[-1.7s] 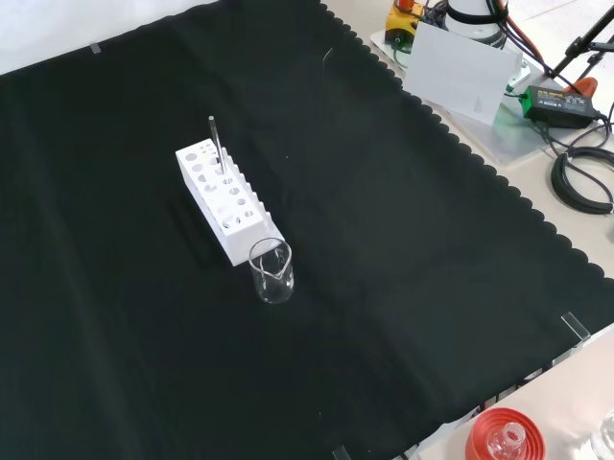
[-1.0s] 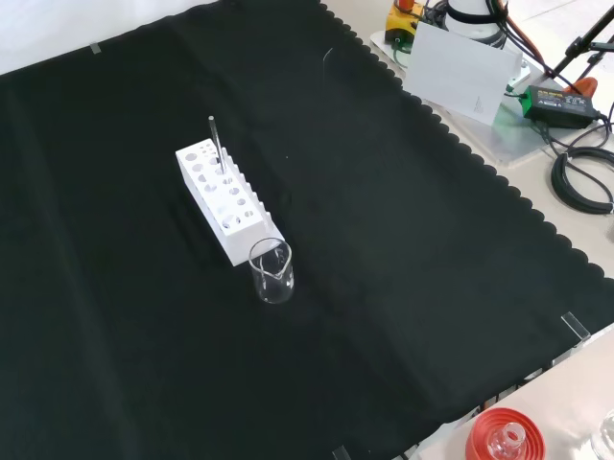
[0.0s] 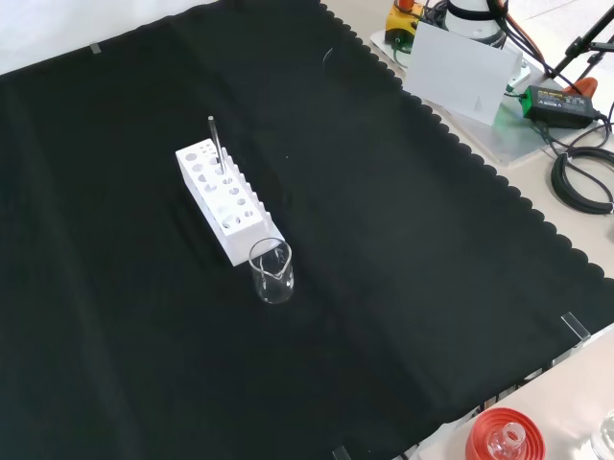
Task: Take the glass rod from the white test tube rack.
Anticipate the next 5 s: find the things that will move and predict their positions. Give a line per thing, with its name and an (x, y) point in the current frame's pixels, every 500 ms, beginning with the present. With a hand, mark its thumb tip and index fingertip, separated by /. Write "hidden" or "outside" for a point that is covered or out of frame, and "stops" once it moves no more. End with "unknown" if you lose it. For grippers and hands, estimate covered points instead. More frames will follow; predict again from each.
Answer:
white five-fingered robot hand: outside outside outside outside outside outside (293, 15)/(209, 12) (283, 34)/(201, 35) (272, 48)/(191, 50) (262, 60)/(182, 64) (254, 76)/(176, 81)

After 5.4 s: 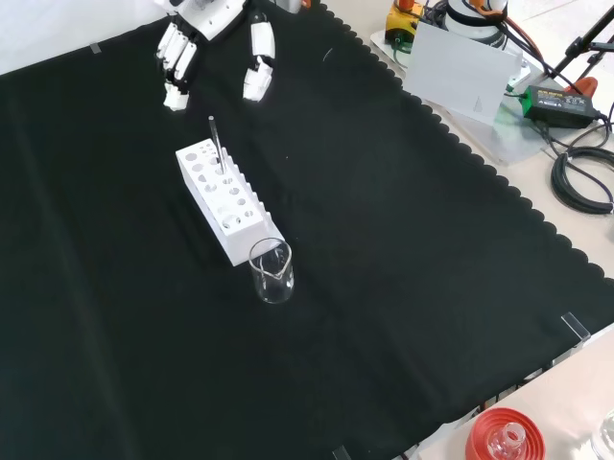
clear glass rod: (220, 159) (220, 159) (220, 159) (220, 159) (220, 159) (220, 159) (220, 159) (220, 159) (220, 159) (220, 153) (220, 142)
white five-fingered robot hand: (251, 98)/(177, 107) (248, 113)/(177, 124) (245, 127)/(177, 141) (247, 133)/(182, 148) (248, 137)/(187, 153) (243, 137)/(192, 152) (235, 137)/(198, 150) (227, 136)/(202, 149) (220, 135)/(209, 140) (220, 128)/(208, 132) (221, 112)/(210, 116)

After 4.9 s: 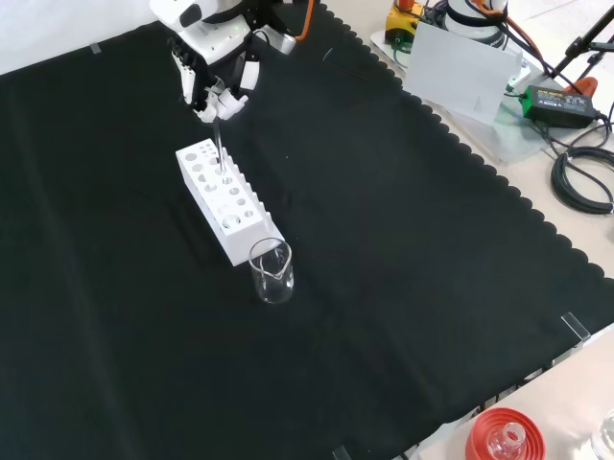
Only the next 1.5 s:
clear glass rod: (220, 145) (221, 132) (223, 118) (230, 107)
white five-fingered robot hand: (221, 116)/(209, 120) (224, 97)/(213, 101) (232, 75)/(221, 77) (242, 61)/(229, 62)

